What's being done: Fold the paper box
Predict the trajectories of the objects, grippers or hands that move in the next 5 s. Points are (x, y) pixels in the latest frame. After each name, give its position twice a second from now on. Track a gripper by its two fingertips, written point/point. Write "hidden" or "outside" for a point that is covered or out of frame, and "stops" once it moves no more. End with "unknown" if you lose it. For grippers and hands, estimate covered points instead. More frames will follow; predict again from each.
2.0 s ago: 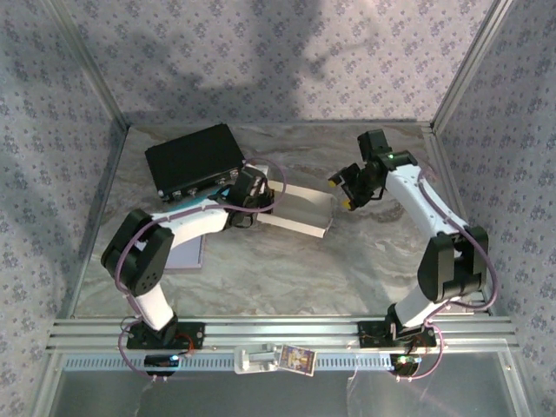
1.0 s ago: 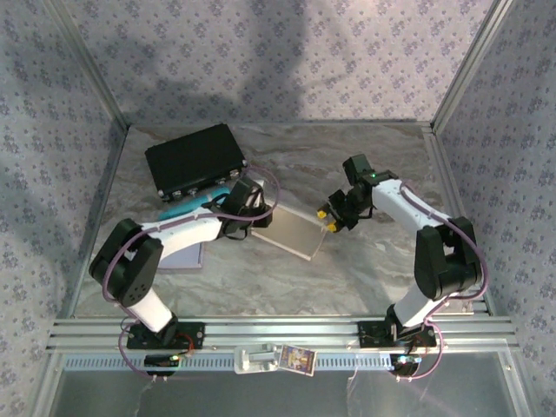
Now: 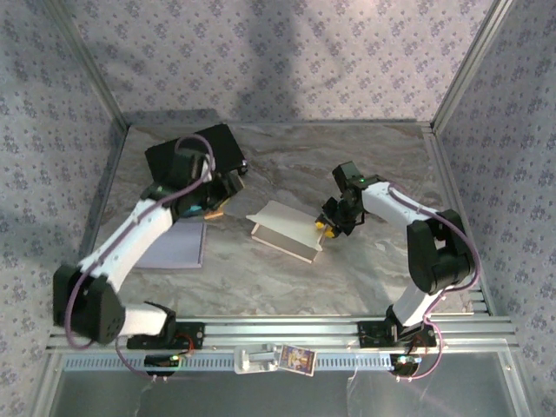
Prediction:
white paper box: (288, 231) (288, 231) (293, 235) (295, 236) (297, 237) stops
robot's left gripper: (230, 197)/(241, 188) (252, 215)/(263, 210) (260, 225)/(268, 221) (264, 228)/(271, 225) (266, 229)/(273, 226) (266, 233)/(270, 231) (262, 238)/(269, 235) (263, 239)/(270, 236) (265, 238)/(271, 235) (267, 239)/(270, 237) (266, 239)/(268, 238)
robot's right gripper: (320, 227)/(325, 232) (320, 227)/(326, 232) (321, 229)/(328, 235) (323, 240)/(332, 247) (324, 244)/(330, 249) (327, 240)/(331, 243) (329, 240)/(333, 243) (330, 236)/(343, 243) (326, 238)/(334, 241) (327, 238)/(332, 240) (328, 238)/(329, 238)

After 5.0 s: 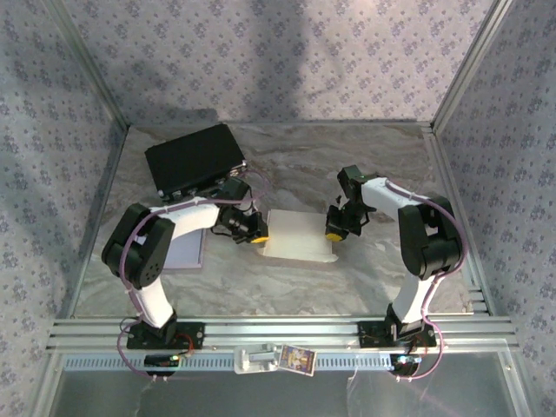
white paper box: (300, 235) (300, 231) (299, 228) (298, 225) (295, 221) (301, 224) (305, 227) (306, 230) (301, 230) stops
robot's left gripper: (266, 239)/(268, 238) (267, 239)/(267, 238) (265, 239)/(265, 239) (263, 239)/(264, 239) (255, 218)/(261, 218) (275, 227)/(280, 240) (278, 228)/(282, 245) (280, 230)/(282, 244) (282, 224)/(284, 234) stops
robot's right gripper: (328, 238)/(329, 238) (327, 231)/(333, 234) (322, 218)/(334, 225) (307, 211)/(316, 219) (307, 209)/(312, 215) (312, 214)/(316, 221) (314, 220)/(318, 228) (315, 226)/(319, 238) (336, 215)/(342, 232) (337, 213)/(347, 226) (323, 218)/(330, 226)

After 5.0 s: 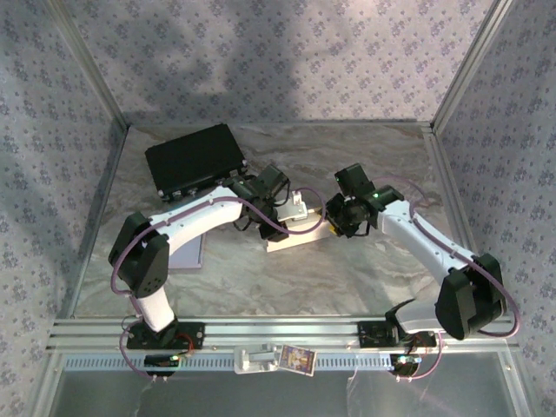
white paper box: (300, 229) (300, 229) (300, 228) (296, 232) (288, 231) stops
robot's left gripper: (281, 225)/(284, 235) (281, 225)/(284, 235) (283, 227)/(284, 233) (278, 230)/(280, 237) (270, 229)/(272, 236) stops
robot's right gripper: (323, 218)/(330, 226) (322, 219)/(326, 224) (353, 190)/(365, 197) (331, 209)/(340, 205) (323, 217)/(331, 210) (318, 208)/(324, 203) (319, 208)/(323, 205) (320, 207)/(323, 205) (321, 209)/(325, 207) stops

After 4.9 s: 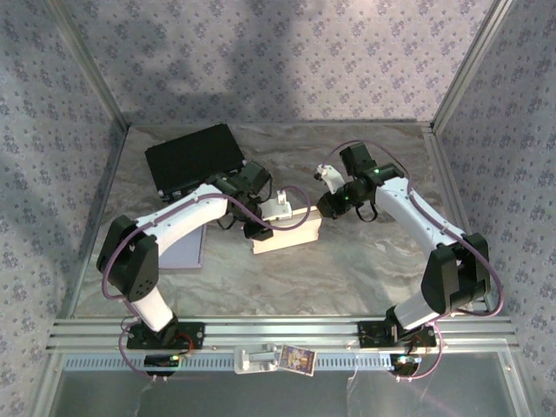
robot's left gripper: (267, 228)/(269, 235) (268, 227)/(270, 234) (267, 221)/(271, 233) (258, 212)/(267, 227) (234, 200)/(243, 204) (239, 215)/(248, 221) (239, 217)/(246, 222) (243, 219)/(244, 220) (246, 221)/(246, 221) (249, 225)/(249, 225) (250, 225)/(250, 225)

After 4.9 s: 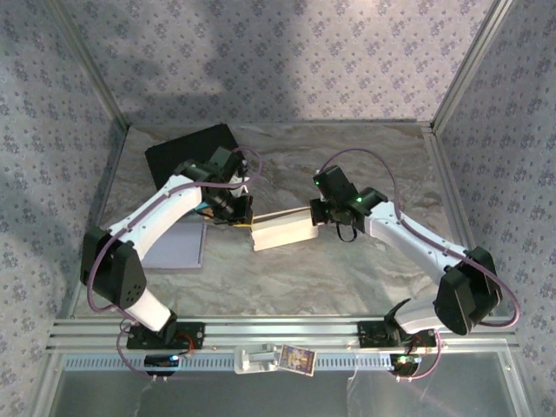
robot's right gripper: (319, 211)/(319, 210) (319, 210)/(319, 210) (319, 210)/(319, 210) (320, 211)/(320, 211) (319, 214)/(330, 218) (322, 212)/(333, 231) (321, 210)/(327, 226) (321, 198)/(328, 218) (322, 207)/(327, 220) stops

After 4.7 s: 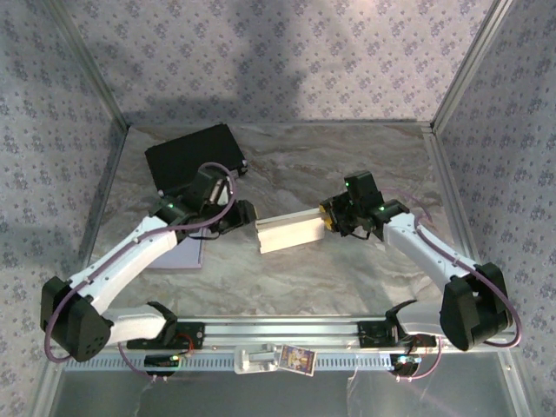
robot's left gripper: (242, 222)/(254, 217) (250, 228)/(258, 219) (253, 229)/(258, 223) (257, 235)/(263, 229) (255, 239)/(261, 231) (259, 241)/(267, 235) (251, 240)/(261, 235) (244, 235)/(251, 220) (254, 244)/(257, 230) (254, 240)/(255, 227) (255, 238)/(255, 230)

